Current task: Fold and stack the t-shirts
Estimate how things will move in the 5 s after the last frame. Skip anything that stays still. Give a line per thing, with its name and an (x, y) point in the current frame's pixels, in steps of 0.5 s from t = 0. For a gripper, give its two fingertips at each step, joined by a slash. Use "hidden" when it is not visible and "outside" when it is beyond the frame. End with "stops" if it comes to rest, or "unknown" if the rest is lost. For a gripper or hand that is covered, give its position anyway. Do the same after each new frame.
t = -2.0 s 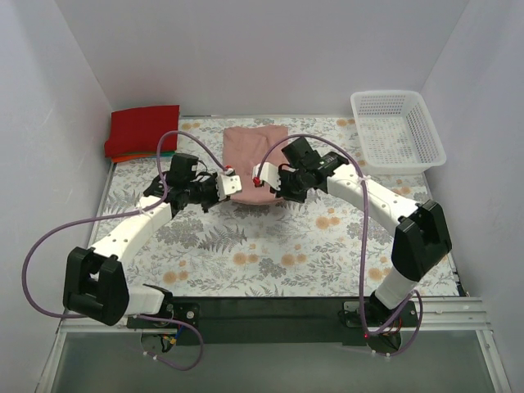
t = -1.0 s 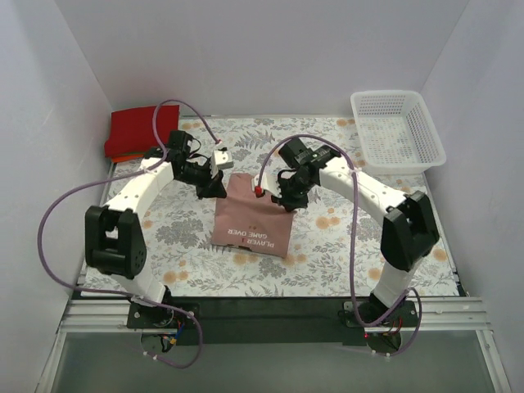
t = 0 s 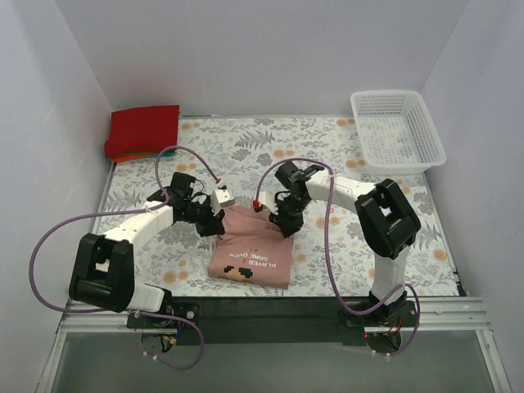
robot's left gripper: (226, 236)/(227, 237) (246, 227)/(251, 231) (255, 235)/(258, 239) (257, 241)/(257, 241) (262, 227)/(262, 227) (262, 215)/(262, 215) (258, 225)/(258, 225) (258, 235)/(258, 235) (261, 219)/(261, 219) (265, 212)/(265, 212) (261, 217)/(261, 217)
robot's right gripper: (285, 236)/(285, 233) (267, 201)/(268, 199) (260, 216)/(261, 215) (261, 224)/(262, 224) (262, 228)/(262, 228) (262, 229)/(262, 229) (263, 227)/(263, 227) (261, 219)/(262, 218) (258, 227)/(259, 227) (258, 227)/(259, 227) (259, 218)/(262, 215)

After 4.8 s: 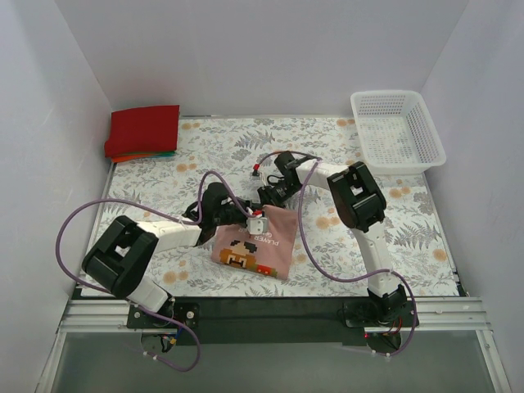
pink printed t-shirt: (255, 242) (259, 232) (259, 231) (259, 230) (259, 230) (257, 226) (254, 220) (251, 214) stops
robot's left gripper: (263, 214)/(263, 214) (256, 215)/(258, 220) (238, 183)/(244, 185) (236, 203)/(241, 198) (237, 198)/(242, 193) (238, 193)/(238, 193) (221, 185)/(221, 185) (218, 183)/(220, 180) (211, 192)/(214, 185) (216, 204)/(220, 197) (223, 203)/(224, 203)
robot's right gripper: (259, 225)/(260, 225) (262, 202)/(269, 194) (291, 173)/(302, 164) (293, 204)/(302, 199) (292, 208)/(300, 203) (294, 205)/(295, 204) (291, 195)/(291, 195) (286, 185)/(292, 182) (288, 196)/(294, 195) (280, 213)/(285, 213) (283, 215)/(283, 215)

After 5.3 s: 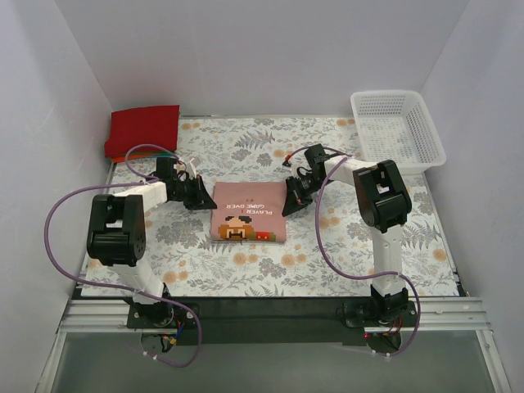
pink printed t-shirt: (250, 212) (247, 210) (247, 210) (248, 206) (250, 198) stops
robot's left gripper: (220, 204)/(220, 204) (218, 205)/(218, 204) (212, 213)/(217, 205) (218, 221)/(218, 221) (217, 210)/(217, 210) (215, 221)/(220, 211) (220, 219)/(220, 219) (218, 223)/(219, 222) (222, 203)/(225, 199) (249, 212)/(249, 212) (237, 217)/(238, 216)
robot's right gripper: (283, 215)/(283, 215) (283, 214)/(283, 214) (283, 216)/(290, 215) (280, 236)/(280, 236) (286, 219)/(286, 219) (285, 221)/(285, 221) (285, 221)/(285, 221) (288, 220)/(288, 220) (288, 195)/(290, 194) (262, 226)/(262, 226) (277, 223)/(277, 223)

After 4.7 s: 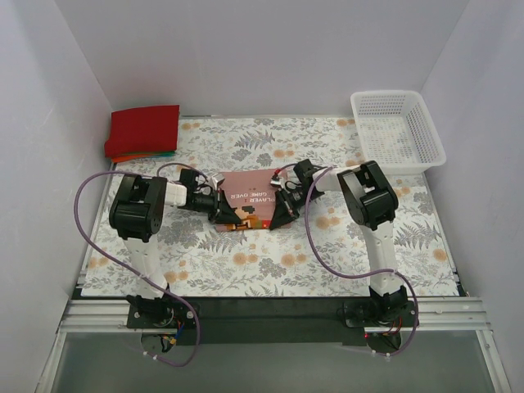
robot's left gripper: (243, 218)/(243, 218) (238, 201)/(238, 201) (235, 196)/(235, 196) (231, 171)/(231, 170) (234, 172)/(234, 171) (199, 156)/(204, 139) (165, 162)/(176, 145) (178, 203)/(186, 180) (182, 205)/(188, 182) (184, 206)/(188, 182) (202, 210)/(201, 184)
robot's right gripper: (271, 229)/(271, 229) (269, 195)/(269, 195) (271, 202)/(271, 202) (270, 165)/(270, 165) (272, 173)/(272, 173) (285, 146)/(294, 145) (257, 180)/(270, 155) (223, 231)/(228, 206) (219, 228)/(221, 217) (222, 226)/(222, 226) (226, 223)/(226, 223)

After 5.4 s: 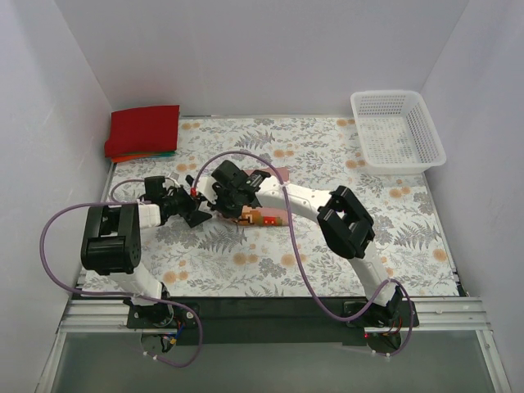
pink printed t-shirt: (253, 197) (252, 197) (251, 198) (249, 199) (232, 179) (210, 149) (199, 133) (192, 122) (185, 112) (183, 111) (181, 104)
robot's left gripper: (217, 213)/(215, 187) (220, 201)/(218, 182) (225, 192)/(223, 178) (228, 184)/(227, 180) (217, 168)/(218, 167) (203, 130)/(204, 129) (189, 105)/(190, 104) (186, 95)/(187, 94) (184, 89)/(185, 88) (183, 90)/(184, 89) (179, 81)/(180, 81)
robot's right gripper: (225, 216)/(225, 216) (218, 209)/(218, 209) (214, 206)/(214, 206) (211, 203)/(211, 203) (217, 203)/(228, 180) (253, 177)/(268, 158) (253, 182)/(267, 163) (255, 187)/(269, 169) stops

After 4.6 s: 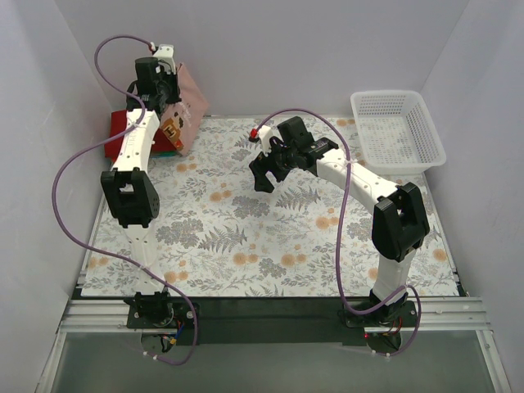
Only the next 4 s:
pink printed t-shirt: (183, 111) (179, 104) (170, 113) (161, 117) (154, 121) (149, 127) (146, 129) stops
robot's left gripper: (183, 89)/(184, 88) (177, 82)/(178, 81) (163, 85)/(164, 85) (154, 94)/(155, 93) (138, 96)/(139, 95) (116, 109)/(131, 100) (114, 96)/(131, 85) (158, 135)/(172, 117) (187, 200)/(203, 180)
robot's right gripper: (255, 187)/(269, 169) (255, 187)/(269, 169) (255, 187)/(269, 169) (255, 189)/(269, 171) (255, 191)/(269, 173) (254, 191)/(268, 173) (270, 178)/(285, 163) (320, 166)/(339, 158) (335, 208)/(356, 200)

